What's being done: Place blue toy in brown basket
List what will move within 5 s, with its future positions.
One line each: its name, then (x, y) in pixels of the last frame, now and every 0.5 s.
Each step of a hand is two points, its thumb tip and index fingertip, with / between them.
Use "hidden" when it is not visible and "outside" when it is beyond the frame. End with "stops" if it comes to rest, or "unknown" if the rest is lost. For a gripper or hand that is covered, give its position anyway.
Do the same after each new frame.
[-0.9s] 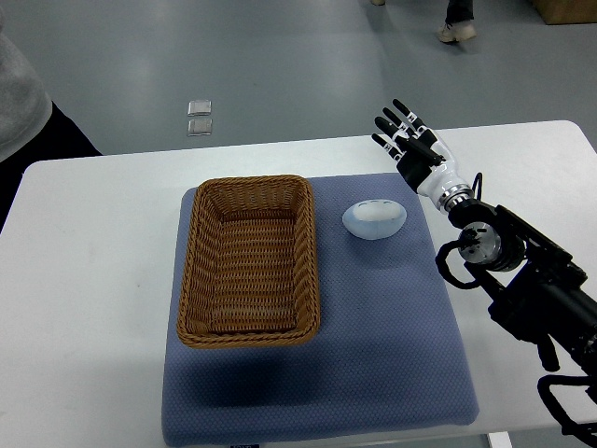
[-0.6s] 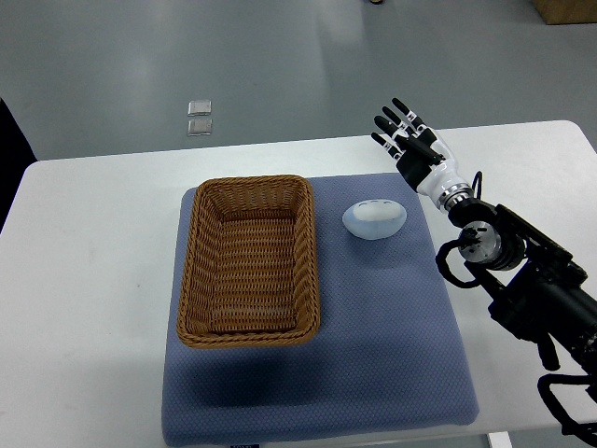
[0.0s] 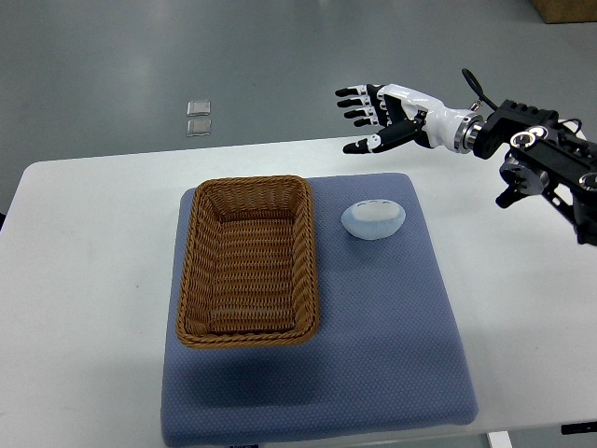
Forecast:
light blue plush toy: (374, 219) (374, 219) (374, 219) (374, 221) (377, 214) (323, 181) (269, 223) (268, 236) (271, 246) stops
black and white robot hand: (344, 149)/(337, 92) (361, 189)/(337, 141) (377, 226)/(339, 187) (384, 239)/(352, 204) (376, 222)/(359, 196) (320, 187)/(302, 158) (267, 229)/(248, 201) (265, 242)/(248, 214) (269, 255)/(254, 225) (267, 261)/(238, 220) (224, 213)/(195, 164)

